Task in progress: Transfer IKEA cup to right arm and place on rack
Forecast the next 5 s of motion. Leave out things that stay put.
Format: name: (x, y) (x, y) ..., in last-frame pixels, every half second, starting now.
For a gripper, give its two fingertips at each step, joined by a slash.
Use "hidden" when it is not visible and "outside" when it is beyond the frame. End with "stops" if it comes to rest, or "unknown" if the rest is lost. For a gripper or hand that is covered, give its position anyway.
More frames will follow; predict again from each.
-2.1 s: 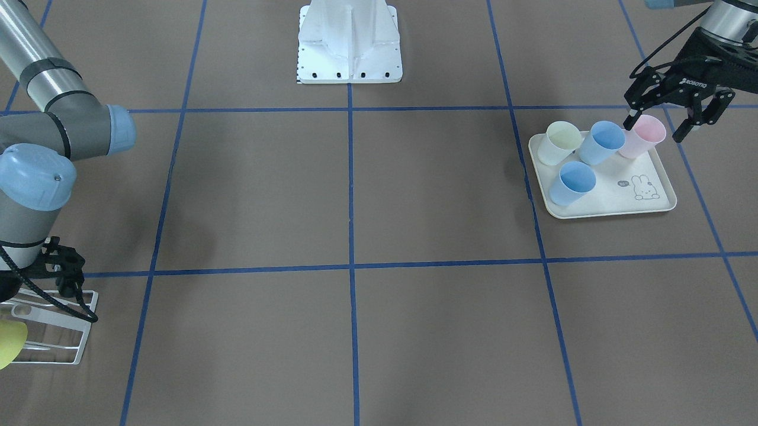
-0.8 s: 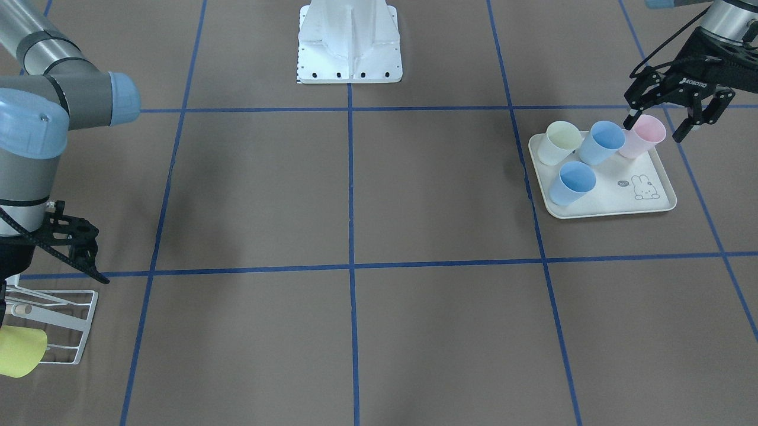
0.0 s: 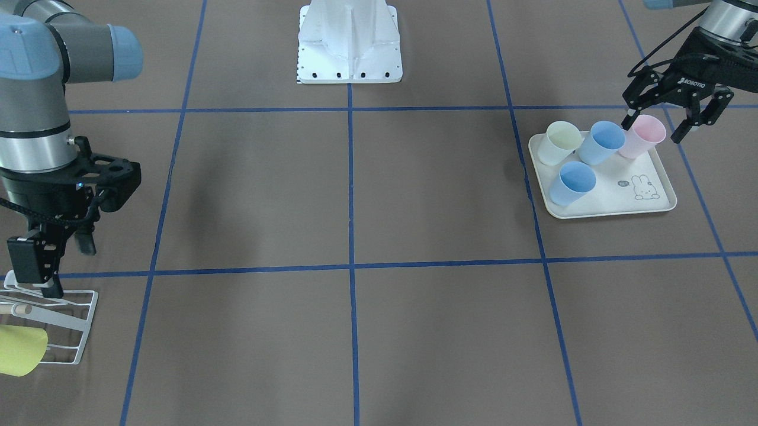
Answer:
light blue cup: (571, 185) (571, 185) (570, 184) (568, 183) (566, 182) (561, 178) (529, 158) (484, 131) (440, 104) (408, 89) (386, 82)
robot's left gripper: (668, 141)/(622, 127) (638, 151)/(595, 140) (621, 174)/(582, 165) (599, 178)/(575, 173) (581, 178)/(577, 177) (579, 176)/(577, 176) (579, 159)/(577, 158) (530, 130)/(529, 129) (461, 105)/(460, 104) (430, 88)/(428, 87) (401, 74)/(399, 73)
robot's right gripper: (117, 239)/(82, 276) (219, 179)/(179, 212) (262, 154)/(226, 187) (270, 150)/(235, 183) (270, 149)/(236, 182) (274, 148)/(240, 180) (300, 137)/(271, 170) (340, 121)/(320, 155) (364, 98)/(350, 133) (370, 88)/(359, 123) (371, 89)/(360, 124)

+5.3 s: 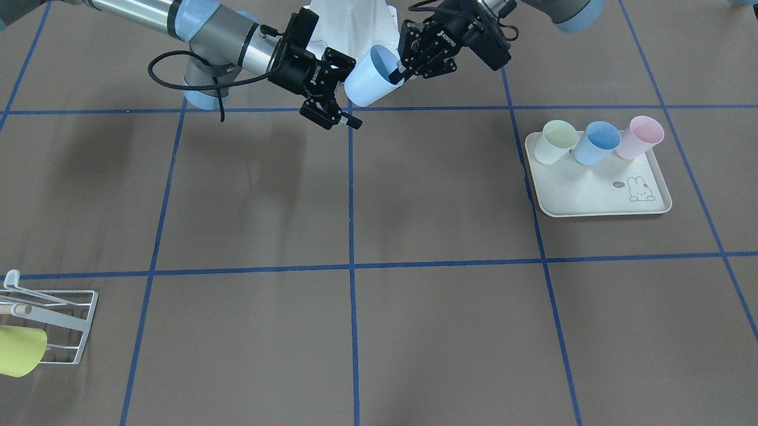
light blue cup: (372, 77) (372, 79) (372, 82) (366, 90) (354, 106) (342, 122) (309, 159) (212, 186) hidden hidden hidden
robot's left gripper: (395, 82)/(394, 82) (394, 91)/(393, 90) (394, 93)/(393, 92) (395, 93)/(392, 92) (418, 100)/(387, 79) (477, 123)/(441, 104) (586, 141)/(542, 127) (677, 150)/(625, 137) stops
robot's right gripper: (372, 88)/(361, 123) (373, 84)/(362, 119) (374, 85)/(364, 117) (373, 87)/(366, 112) (370, 91)/(362, 115) (345, 125)/(333, 148) (310, 165)/(294, 185) (223, 188)/(202, 205) (75, 206)/(53, 223) outside outside

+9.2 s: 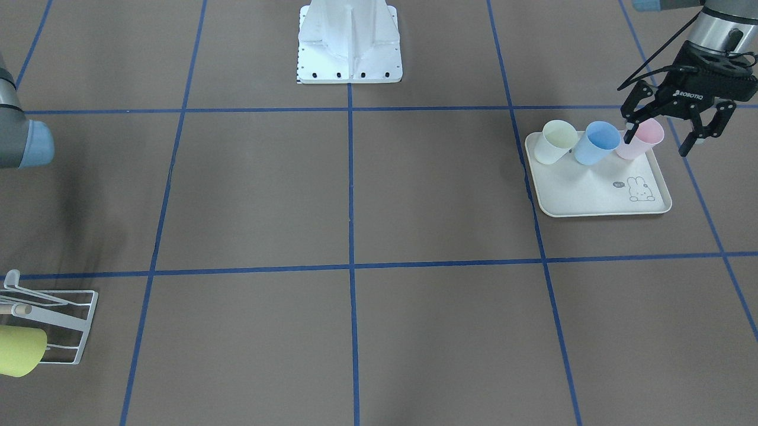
robot's left gripper: (680, 153)/(629, 142) (680, 153)/(629, 142) (680, 153)/(629, 142) (680, 153)/(628, 141) (679, 152)/(629, 142) (674, 154)/(626, 145) (633, 159)/(592, 150) (645, 142)/(605, 133) (652, 133)/(612, 123) (642, 137)/(604, 126) (631, 148)/(601, 138)
robot's right gripper: outside outside outside outside outside (33, 219)/outside (109, 171)/(67, 209) (161, 155)/(123, 192) (212, 139)/(178, 175) (228, 130)/(195, 165) (230, 129)/(197, 165)

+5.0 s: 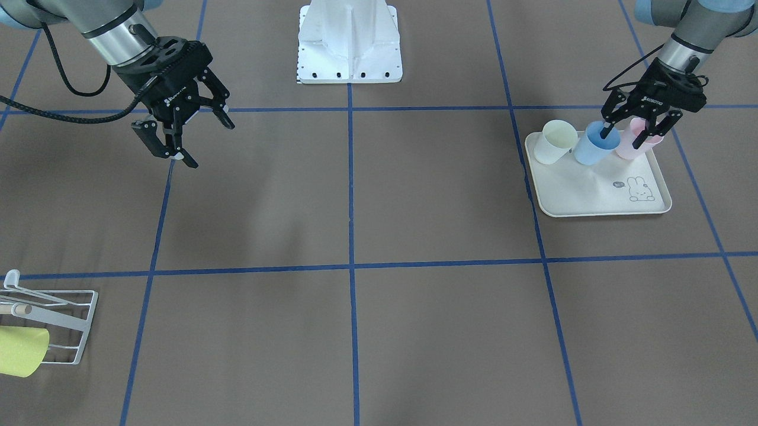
light blue cup: (596, 143) (594, 143) (595, 140) (599, 131) (554, 105) (480, 69) (441, 71) (404, 75) (391, 77) (379, 79) (375, 81)
robot's left gripper: (630, 149)/(601, 139) (615, 149)/(609, 147) (619, 148)/(618, 147) (634, 138)/(633, 137) (580, 105)/(580, 105) (507, 81)/(507, 80) (457, 79)/(456, 78) (425, 88)/(424, 87) (405, 88)/(404, 87) (400, 91)/(400, 90) (401, 94)/(400, 93)
robot's right gripper: (230, 129)/(197, 165) (231, 129)/(198, 164) (244, 125)/(214, 161) (282, 110)/(257, 147) (313, 108)/(295, 145) (340, 102)/(325, 139) (349, 97)/(335, 134) (360, 87)/(346, 124) (368, 80)/(355, 117) stops

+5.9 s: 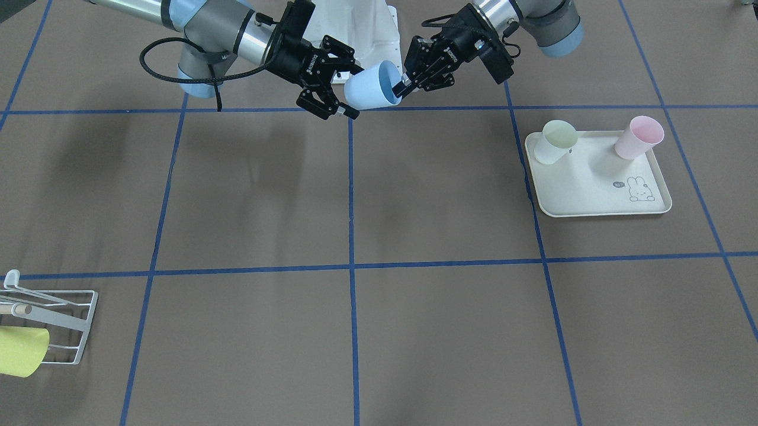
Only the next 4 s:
light blue cup: (373, 86) (373, 87) (369, 92) (340, 108) (303, 128) (267, 147) (186, 159) (85, 167) (0, 174)
robot's left gripper: (398, 94)/(397, 94) (396, 94)/(396, 94) (395, 94)/(391, 90) (420, 106)/(396, 83) (476, 118)/(443, 99) (583, 125)/(543, 110) (677, 126)/(630, 110) (701, 128)/(652, 111) (701, 127)/(652, 111)
robot's right gripper: (370, 80)/(358, 113) (371, 82)/(360, 112) (368, 87)/(358, 114) (361, 99)/(350, 126) (345, 116)/(329, 141) (287, 142)/(266, 164) (171, 144)/(143, 164) (18, 152)/outside outside

